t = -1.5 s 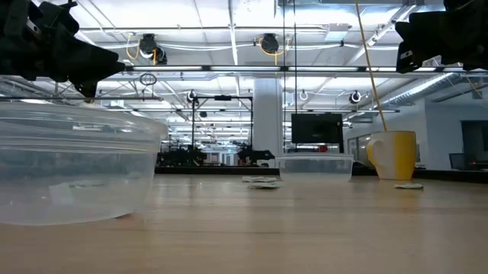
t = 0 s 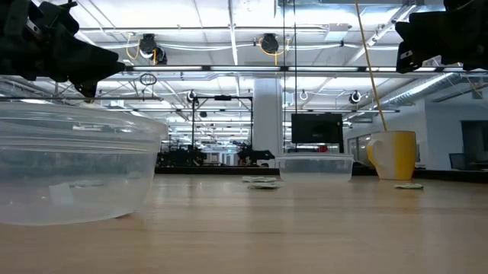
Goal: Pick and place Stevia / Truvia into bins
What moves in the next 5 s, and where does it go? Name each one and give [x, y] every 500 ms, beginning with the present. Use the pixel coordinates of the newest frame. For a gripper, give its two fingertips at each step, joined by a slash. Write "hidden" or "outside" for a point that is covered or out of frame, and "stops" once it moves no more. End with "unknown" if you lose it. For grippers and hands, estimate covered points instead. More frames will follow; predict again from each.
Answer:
robot's left gripper: [124, 66]/[117, 57] [124, 66]/[117, 57] [124, 66]/[117, 57] [124, 66]/[117, 57] [125, 67]/[119, 59] [126, 61]/[119, 52] [126, 54]/[120, 44] [126, 54]/[120, 45] [127, 54]/[122, 43] [128, 44]/[126, 34] [139, 21]/[141, 13]
robot's right gripper: [408, 34]/[398, 40] [408, 34]/[398, 40] [408, 34]/[398, 40] [411, 3]/[401, 10] outside [414, 27]/[397, 42] [425, 134]/[412, 140] [432, 152]/[416, 156] [408, 132]/[394, 136] [398, 133]/[386, 136] [389, 133]/[379, 136]

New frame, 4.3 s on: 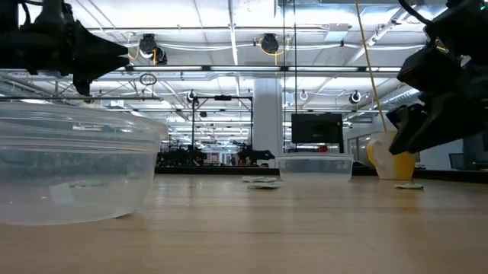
pale green sweetener packet: [140, 176] [140, 176] [140, 176] [140, 176] [140, 176] [144, 176] [149, 176] [147, 176] [144, 176] [144, 176] [160, 168]
robot's left gripper: [130, 59]/[128, 49] [132, 27]/[133, 18] [142, 55]/[146, 50] [134, 130]/[142, 127] [134, 165]/[144, 163] [135, 174]/[145, 173] [146, 172]/[155, 170] [147, 173]/[156, 171] [148, 173]/[156, 171] [151, 181]/[159, 179] [159, 177]/[160, 177]
robot's right gripper: [405, 141]/[393, 144] [396, 132]/[384, 135] [387, 136]/[378, 139] [380, 123]/[370, 126] [372, 110]/[362, 115] [376, 123]/[366, 128] [377, 130]/[367, 134] [377, 130]/[367, 134] [377, 130]/[367, 134] [375, 127]/[365, 131] [375, 127]/[365, 131]

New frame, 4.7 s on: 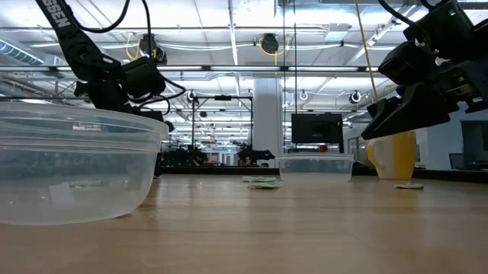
round clear plastic container: [78, 162] [78, 162] [78, 162] [78, 162] [74, 159] [70, 155] [72, 162] stops
pale green sweetener packet: [146, 177] [170, 162] [159, 108] [125, 27] [97, 83] [70, 172] [63, 196] stops
robot's left gripper: [152, 181]/[158, 180] [170, 173]/[171, 172] [205, 98]/[205, 98] [156, 9]/[155, 6] [106, 110]/[105, 107] [95, 174]/[94, 168] [83, 169]/[81, 153] [178, 5]/outside [204, 16]/[207, 13] [212, 58]/[215, 54] [214, 58]/[216, 55]
robot's right gripper: [375, 127]/[365, 131] [375, 127]/[365, 131] [375, 127]/[365, 131] [375, 127]/[365, 131] [375, 128]/[365, 132] [375, 127]/[365, 131] [375, 127]/[365, 131] [372, 129]/[363, 132] [350, 108]/[346, 111] [381, 120]/[369, 126] outside/[483, 116]

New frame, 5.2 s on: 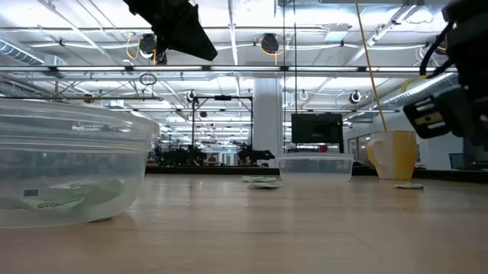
pale green sweetener packet: hidden hidden hidden hidden hidden hidden [416, 150] [365, 118] [327, 122] [316, 162] [311, 176]
robot's right gripper: outside/[473, 129] [486, 97]/[448, 114] outside/[480, 137] outside outside outside outside [342, 75]/[342, 75] [324, 107]/[324, 107] [326, 136]/[326, 136] [313, 111]/[314, 112]

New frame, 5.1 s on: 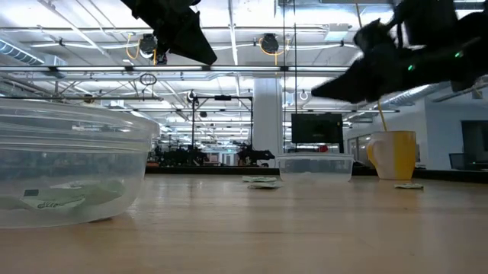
robot's right gripper: [314, 92]/[314, 94] [427, 22]/[410, 35] outside outside outside outside outside outside outside [331, 100]/[331, 100] [314, 136]/[314, 136]

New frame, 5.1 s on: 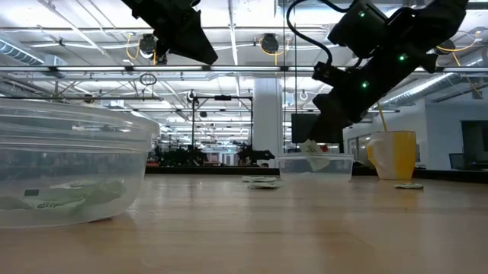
pale green sweetener packet: [314, 155] [315, 175] stops
robot's left gripper: [213, 62]/[217, 59] [213, 62]/[217, 59] [157, 102]/[159, 101] [109, 132]/[110, 133] [99, 164]/[99, 164] [108, 163]/[107, 163] [117, 161]/[117, 161] [122, 159]/[123, 159] [119, 160]/[119, 160] [110, 164]/[98, 162] [103, 176]/[94, 175]
robot's right gripper: [314, 136]/[314, 136] [316, 143]/[318, 143] [290, 119]/[292, 119] [283, 109]/[284, 109] stops

